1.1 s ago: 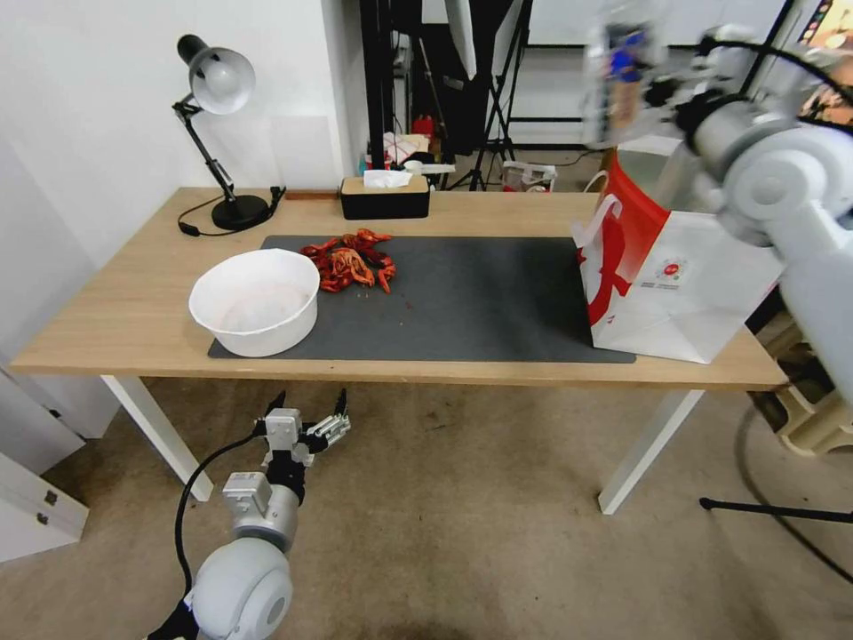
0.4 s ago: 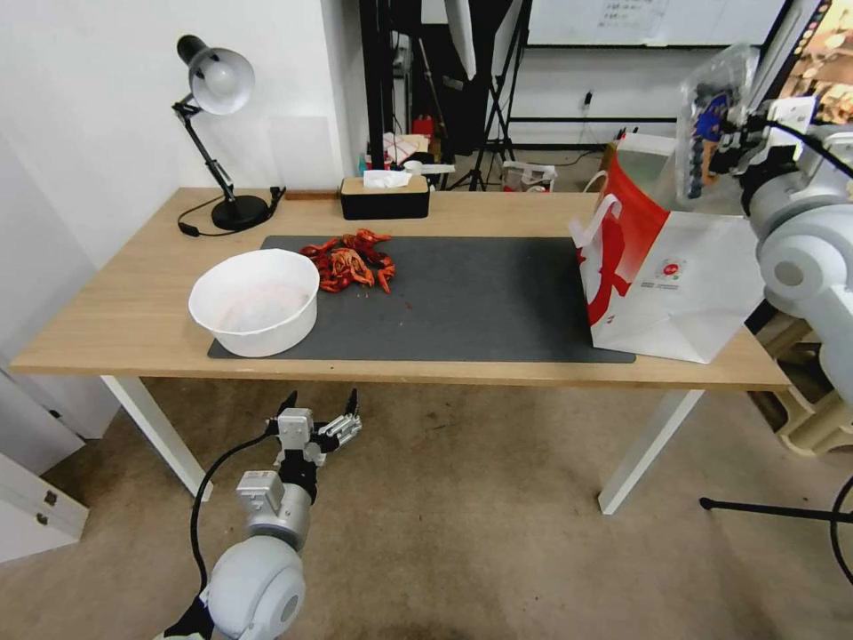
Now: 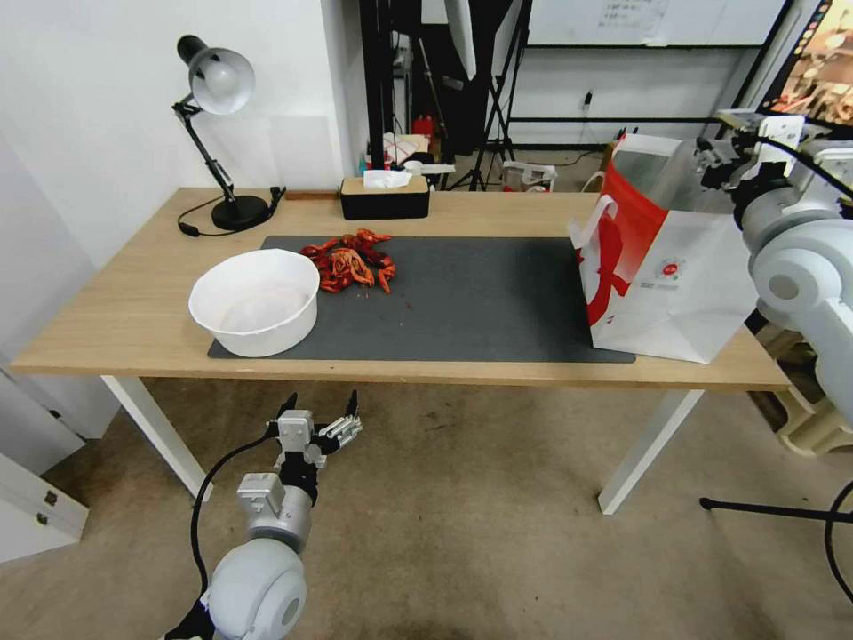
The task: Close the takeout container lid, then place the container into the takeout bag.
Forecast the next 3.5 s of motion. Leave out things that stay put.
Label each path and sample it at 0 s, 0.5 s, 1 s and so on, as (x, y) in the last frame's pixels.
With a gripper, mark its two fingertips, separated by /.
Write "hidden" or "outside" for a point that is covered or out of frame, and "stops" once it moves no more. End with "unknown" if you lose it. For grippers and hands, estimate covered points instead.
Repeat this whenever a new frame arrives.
robot's right gripper: (745, 135)/(704, 136) (737, 112)/(655, 114) (702, 203)/(622, 206) (701, 305)/(622, 300) (679, 368)/(604, 364) (658, 395)/(589, 392) stops

